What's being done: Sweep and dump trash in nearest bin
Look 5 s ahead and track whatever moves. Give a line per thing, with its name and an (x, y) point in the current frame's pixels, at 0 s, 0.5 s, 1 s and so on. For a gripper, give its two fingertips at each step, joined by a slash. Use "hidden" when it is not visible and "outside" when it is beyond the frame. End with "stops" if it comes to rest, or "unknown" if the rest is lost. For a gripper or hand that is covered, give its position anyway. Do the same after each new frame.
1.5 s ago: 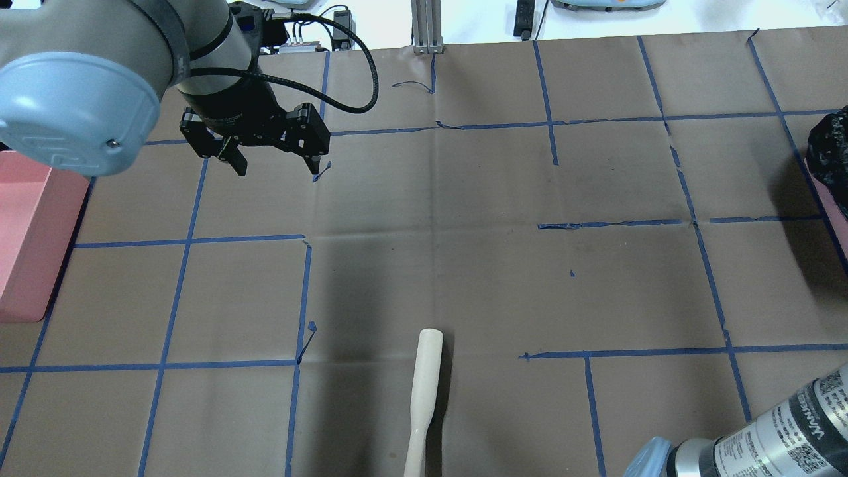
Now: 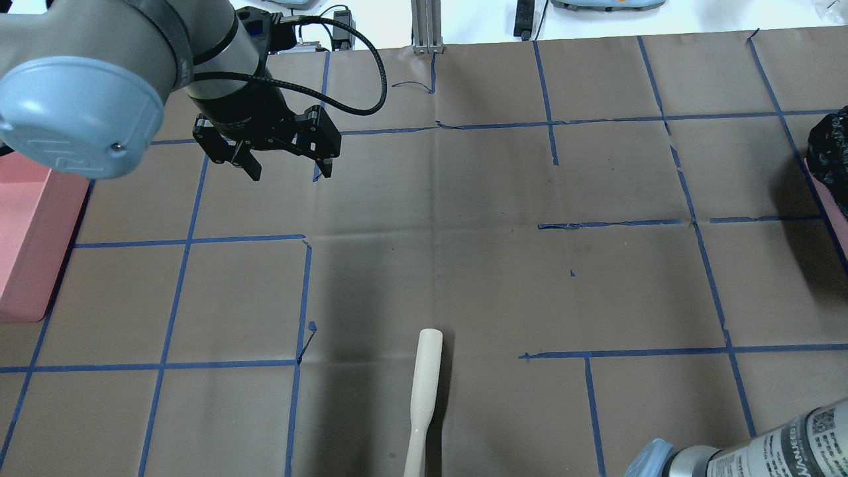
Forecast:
cream plastic dustpan: hidden hidden hidden (811, 77) (716, 86) (619, 96) (533, 109) (480, 132) (440, 148) (427, 151) (428, 153)
robot's left gripper: (261, 175)/(326, 172) (261, 175)/(326, 172) (261, 175)/(326, 172) (261, 175)/(327, 171) (262, 174)/(327, 171) (257, 174)/(323, 171) (238, 176)/(307, 175) (224, 179)/(295, 177) (214, 176)/(288, 174) (214, 184)/(288, 182) (213, 204)/(288, 202)
robot's right gripper: outside outside outside outside (776, 109)/(791, 93) (648, 129)/(666, 120) (558, 155)/(576, 151) (494, 179)/(512, 176) (445, 192)/(462, 190) (432, 196)/(448, 195) (432, 197)/(448, 196)

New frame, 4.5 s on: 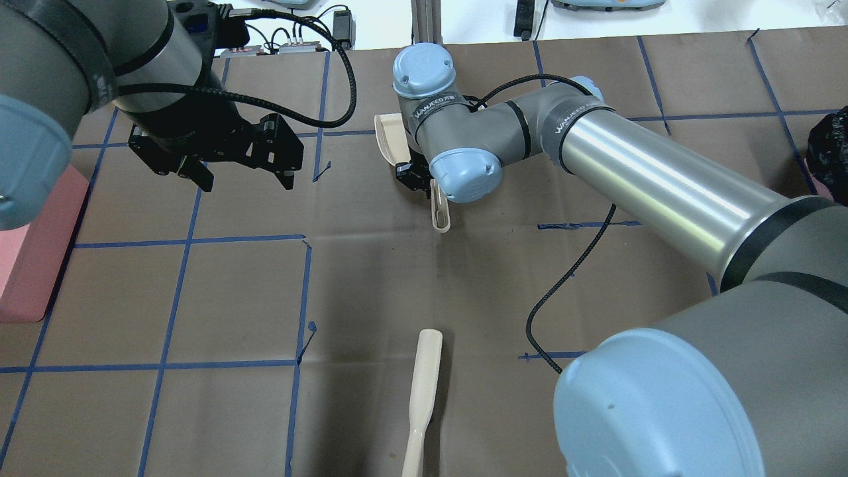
robot's left gripper: (214, 185)/(288, 183) (213, 205)/(288, 203) (218, 211)/(291, 209) (212, 217)/(284, 217) (193, 220)/(267, 221) (190, 214)/(264, 216) (162, 206)/(235, 206) (160, 207)/(233, 207) (170, 207)/(240, 207) (178, 205)/(247, 206) (182, 211)/(251, 213)
robot's right gripper: (432, 196)/(448, 194) (432, 198)/(449, 197) (429, 205)/(445, 204) (425, 201)/(444, 200) (417, 190)/(464, 188) (469, 171)/(523, 167) (561, 164)/(623, 157) (630, 184)/(699, 175) (614, 191)/(685, 184) (607, 190)/(677, 180) (605, 178)/(674, 168)

